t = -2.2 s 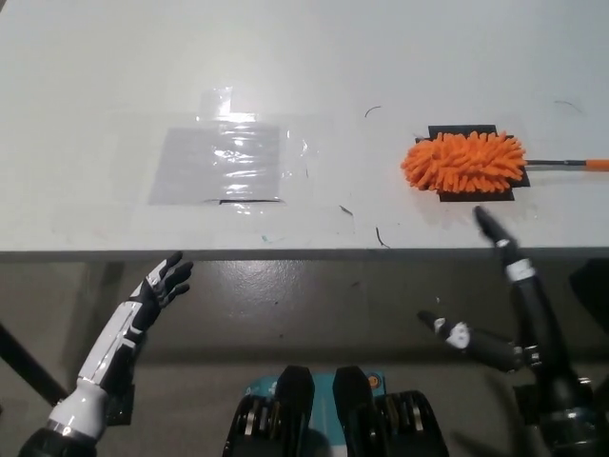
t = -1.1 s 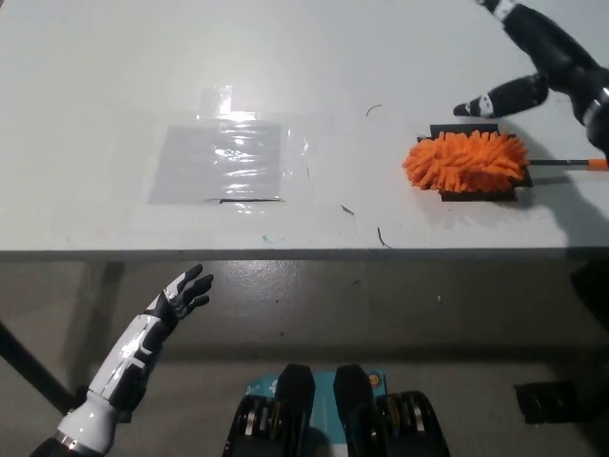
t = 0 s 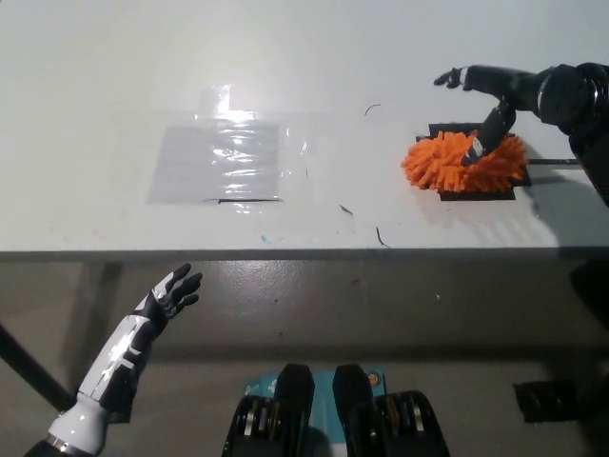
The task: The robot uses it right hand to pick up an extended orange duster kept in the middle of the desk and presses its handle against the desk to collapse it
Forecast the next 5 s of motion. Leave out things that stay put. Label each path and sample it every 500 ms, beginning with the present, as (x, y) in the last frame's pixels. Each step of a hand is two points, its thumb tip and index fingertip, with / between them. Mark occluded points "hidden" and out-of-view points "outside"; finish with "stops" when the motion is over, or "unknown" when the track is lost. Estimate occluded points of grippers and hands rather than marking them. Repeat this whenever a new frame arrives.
orange duster with telescopic handle: (493, 163) (493, 163) (493, 163) (494, 165) (491, 166) (521, 103) hidden (489, 5) (494, 8) (502, 16) (515, 27)
left robot hand: (169, 311)/(188, 266) (166, 313)/(185, 267) (165, 315)/(184, 267) (166, 313)/(184, 266) (166, 314)/(185, 268) (163, 309)/(182, 263) (163, 312)/(182, 265) (164, 318)/(182, 271) (164, 323)/(183, 275) (164, 326)/(183, 279) (164, 329)/(182, 282)
right robot hand: (463, 163)/(435, 83) (478, 187)/(451, 111) (486, 203)/(463, 132) (448, 193)/(444, 132) (453, 167)/(462, 121) (482, 100)/(499, 50) outside outside outside (500, 0)/(526, 0) (506, 0)/(538, 0)

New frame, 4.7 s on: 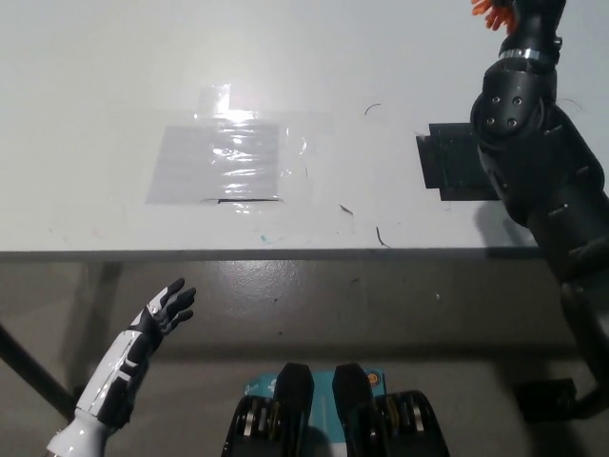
orange duster with telescopic handle: (505, 21) (521, 30) (541, 61) (544, 89) (534, 86) (499, 90) (444, 116) (411, 132) stops
left robot hand: (164, 328)/(183, 280) (164, 329)/(182, 283) (163, 328)/(182, 282) (158, 337)/(177, 290) (156, 340)/(175, 294) (153, 338)/(172, 290) (147, 331)/(164, 284) (144, 327)/(161, 280) (145, 329)/(162, 281) (146, 334)/(164, 287) (151, 317)/(169, 270)
right robot hand: (498, 0)/(526, 0) (512, 0)/(546, 0) (533, 9)/(572, 4) (527, 54)/(571, 53) (515, 59)/(561, 53) (477, 68)/(520, 48) (432, 89)/(464, 38) (411, 64)/(445, 19) (423, 45)/(469, 0) (420, 164)/(475, 70) (415, 272)/(486, 170)

